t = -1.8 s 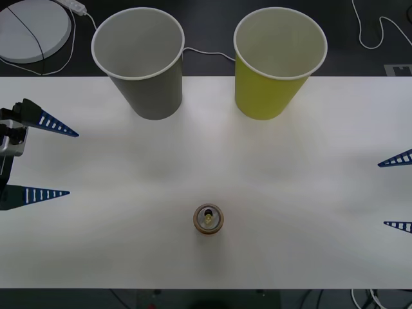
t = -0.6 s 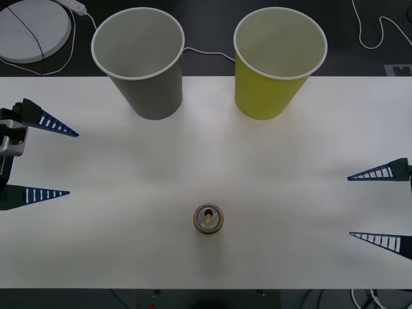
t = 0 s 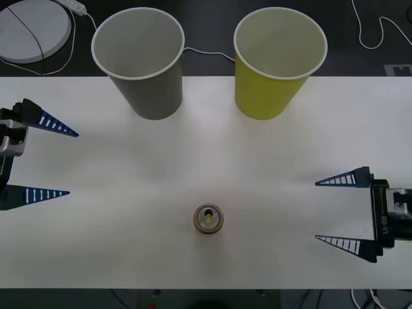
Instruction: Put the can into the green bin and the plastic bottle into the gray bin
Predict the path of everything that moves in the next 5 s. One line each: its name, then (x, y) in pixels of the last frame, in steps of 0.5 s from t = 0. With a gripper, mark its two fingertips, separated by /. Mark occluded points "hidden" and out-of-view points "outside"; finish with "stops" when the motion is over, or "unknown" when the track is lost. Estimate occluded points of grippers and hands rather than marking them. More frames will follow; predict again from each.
red and gold soda can: (209, 220) (209, 220) (209, 220) (209, 220) (209, 220) (209, 220) (209, 221) (213, 220) (222, 217) (237, 211) (268, 198)
robot's right gripper: (320, 235)/(319, 186) (294, 239)/(296, 191) (269, 240)/(271, 195) (245, 239)/(249, 195) (225, 242)/(229, 198) (208, 245)/(212, 201) (197, 245)/(201, 201) (198, 232)/(199, 215) (202, 227)/(203, 217) (223, 221)/(223, 211) (260, 209)/(262, 200)

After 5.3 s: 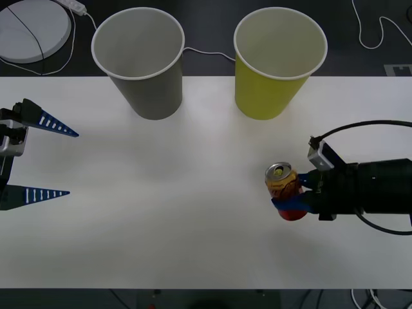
red and gold soda can: (286, 191) (330, 174) (403, 136) (401, 81) (368, 45) (324, 24) (294, 24) (285, 22) (277, 54) (275, 73) hidden
robot's right gripper: (271, 199)/(274, 190) (309, 181)/(314, 175) (384, 145)/(391, 140) (396, 93)/(403, 88) (361, 50)/(369, 43) (312, 33)/(319, 26) (284, 33)/(291, 26) (271, 31)/(281, 20) (272, 37)/(298, 5) (315, 17)/outside (359, 58)/(375, 11)

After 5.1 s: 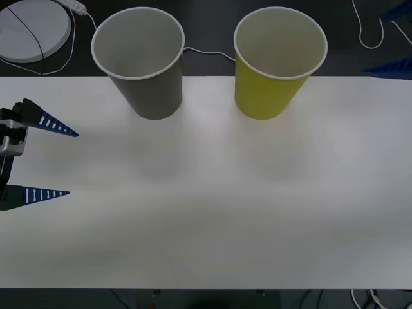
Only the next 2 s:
robot's right gripper: (365, 66)/(380, 17) (391, 127)/(398, 73) (388, 177)/(388, 123) (385, 207)/(383, 153) (385, 217)/(382, 165)

